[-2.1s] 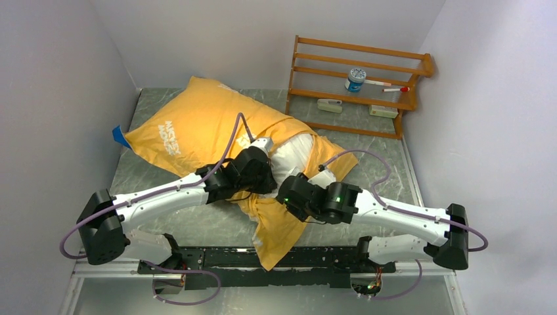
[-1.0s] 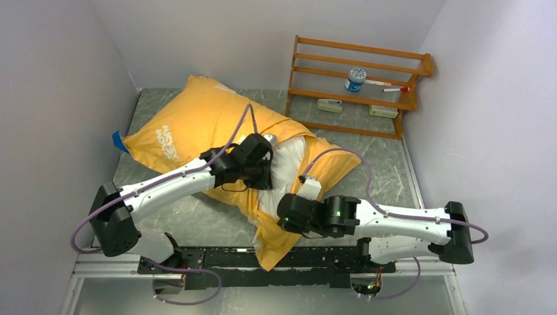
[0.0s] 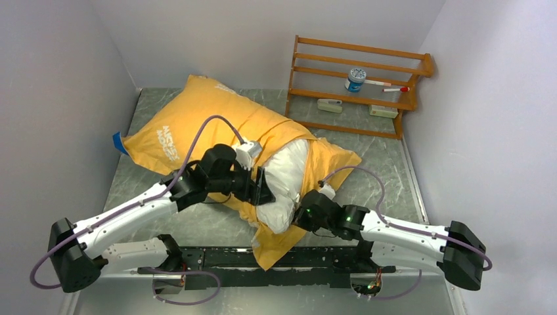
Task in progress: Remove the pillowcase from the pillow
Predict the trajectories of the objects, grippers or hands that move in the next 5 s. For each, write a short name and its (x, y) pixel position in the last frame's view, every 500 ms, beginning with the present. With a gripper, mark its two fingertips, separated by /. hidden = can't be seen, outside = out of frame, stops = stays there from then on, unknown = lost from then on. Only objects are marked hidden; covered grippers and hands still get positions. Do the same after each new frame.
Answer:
yellow pillowcase: (231, 153) (231, 153) (231, 152) (230, 151) (228, 151) (225, 151) (223, 152) (223, 153) (219, 154) stops
robot's left gripper: (261, 192)/(275, 199) (256, 224)/(275, 231) (280, 217)/(280, 217) (242, 202)/(242, 202) (244, 206)/(244, 206) (239, 207)/(240, 207) (226, 206)/(227, 206) (230, 178)/(252, 185) (263, 186)/(281, 205) (260, 204)/(260, 204) (251, 201)/(252, 201)
robot's right gripper: (288, 220)/(288, 220) (279, 222)/(279, 222) (282, 219)/(282, 219) (279, 215)/(279, 215) (290, 195)/(305, 200) (296, 184)/(302, 186) (304, 197)/(307, 198) (301, 201)/(306, 203) (303, 205)/(308, 209) (304, 208)/(309, 212) (302, 199)/(311, 204)

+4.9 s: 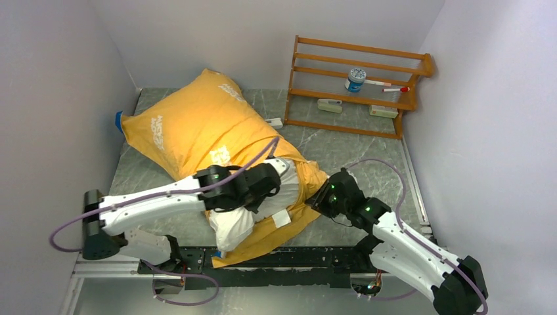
robot's left gripper: (257, 200)/(258, 200) (252, 204)/(252, 204) (249, 202)/(250, 202) (241, 198)/(241, 198) (242, 200)/(243, 200) (244, 200)/(245, 201) (244, 198)/(245, 198) (242, 198)/(243, 199) (242, 199)/(243, 199) (244, 196)/(245, 197) (237, 184)/(238, 185)
robot's right gripper: (307, 201)/(312, 205) (315, 170)/(331, 179) (319, 187)/(321, 188) (328, 191)/(329, 192) (319, 174)/(331, 181) (298, 201)/(301, 202) (309, 201)/(309, 201) (303, 194)/(315, 199) (294, 206)/(301, 210) (297, 199)/(306, 205) (306, 204)/(314, 209)

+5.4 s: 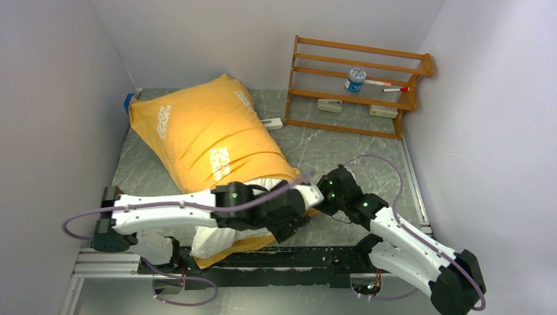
yellow pillowcase: (213, 151) (213, 150) (212, 149) (211, 150) (210, 151) (209, 151) (208, 151) (207, 150) (204, 147) (202, 143) (204, 142)
robot's left gripper: (278, 206)/(291, 228) (281, 202)/(289, 229) (277, 201)/(277, 201) (271, 182)/(272, 183) (273, 185)/(274, 186) (272, 182)/(273, 183) (266, 180)/(267, 180) (259, 179)/(260, 180) (259, 188)/(260, 189) (269, 200)/(270, 201) (280, 220)/(280, 220)
robot's right gripper: (304, 198)/(313, 204) (312, 205)/(319, 213) (315, 204)/(322, 214) (294, 195)/(302, 201) (284, 192)/(293, 195) (279, 190)/(293, 194) (291, 189)/(305, 196) (296, 187)/(309, 195) (286, 162)/(298, 170) (285, 159)/(299, 166) (291, 150)/(308, 156)

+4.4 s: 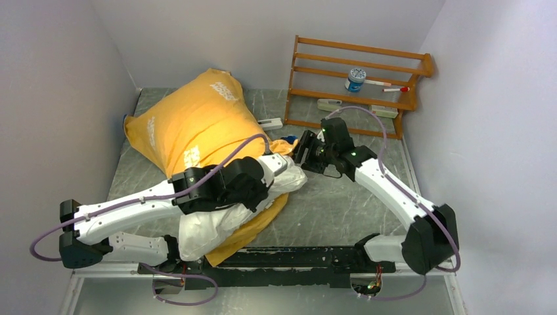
white pillow: (210, 158) (215, 159) (219, 159) (219, 160) (220, 160) (221, 160) (221, 160) (221, 159) (220, 159) (223, 157) (227, 156)
robot's left gripper: (267, 197)/(268, 197) (279, 222)/(279, 222) (267, 191)/(282, 209) (279, 148)/(299, 168) (296, 142)/(311, 163) (299, 161)/(309, 178) (298, 160)/(298, 160) (269, 136)/(269, 136) (237, 121)/(256, 128) (215, 142)/(239, 149) (217, 164)/(239, 171)
robot's right gripper: (287, 158)/(301, 165) (287, 155)/(304, 161) (312, 172)/(332, 180) (300, 192)/(308, 207) (295, 195)/(295, 195) (298, 205)/(298, 205) (300, 205)/(300, 205) (303, 190)/(303, 190) (302, 160)/(316, 166) (308, 172)/(325, 179) (262, 226)/(275, 231)

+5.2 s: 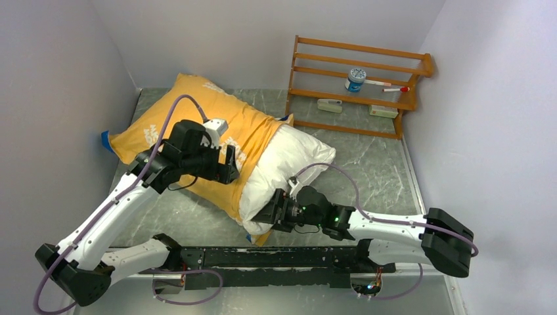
yellow pillowcase: (199, 146) (208, 148) (220, 151) (223, 151) (224, 150) (225, 150) (225, 149) (226, 148) (227, 148) stops
white pillow: (229, 155) (236, 154) (247, 153) (251, 153) (254, 153) (257, 153) stops
robot's left gripper: (217, 168)/(239, 175) (229, 183)/(249, 191) (264, 204)/(267, 206) (275, 196)/(290, 204) (278, 195)/(278, 195) (244, 193)/(254, 196) (265, 208)/(274, 212) (233, 196)/(236, 197) (270, 206)/(287, 214) (269, 201)/(269, 201) (242, 189)/(242, 189)
robot's right gripper: (253, 217)/(264, 223) (288, 198)/(289, 199) (307, 203)/(307, 203) (316, 202)/(317, 202) (320, 197)/(321, 197) (331, 195)/(332, 195) (323, 191)/(324, 191) (331, 193)/(331, 194) stops

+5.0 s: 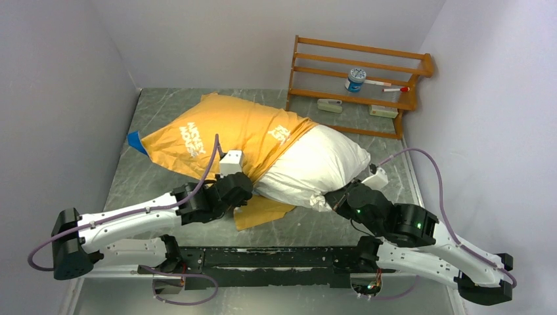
yellow pillowcase: (230, 144) (228, 149) (230, 155) (231, 160) (230, 162) (226, 162) (225, 162) (228, 162) (229, 163) (227, 164) (220, 167)
white pillow: (259, 151) (256, 157) (257, 166) (258, 173) (257, 176) (256, 176) (254, 177) (254, 179) (253, 182) (251, 185) (248, 184)
robot's left gripper: (242, 189)/(242, 189) (249, 201)/(249, 201) (249, 212)/(251, 213) (245, 172)/(270, 181) (250, 159)/(250, 159) (221, 154)/(221, 154) (218, 166)/(218, 166) (214, 174)/(214, 174) (241, 131)/(260, 138) (301, 150)/(313, 164) (284, 143)/(284, 143)
robot's right gripper: (326, 195)/(327, 195) (316, 185)/(331, 187) (297, 177)/(319, 181) (284, 213)/(295, 219) (286, 211)/(296, 218) (287, 209)/(299, 216) (304, 164)/(328, 174) (315, 171)/(315, 172) (307, 177)/(308, 177) (306, 182)/(306, 182) (313, 172)/(314, 172)

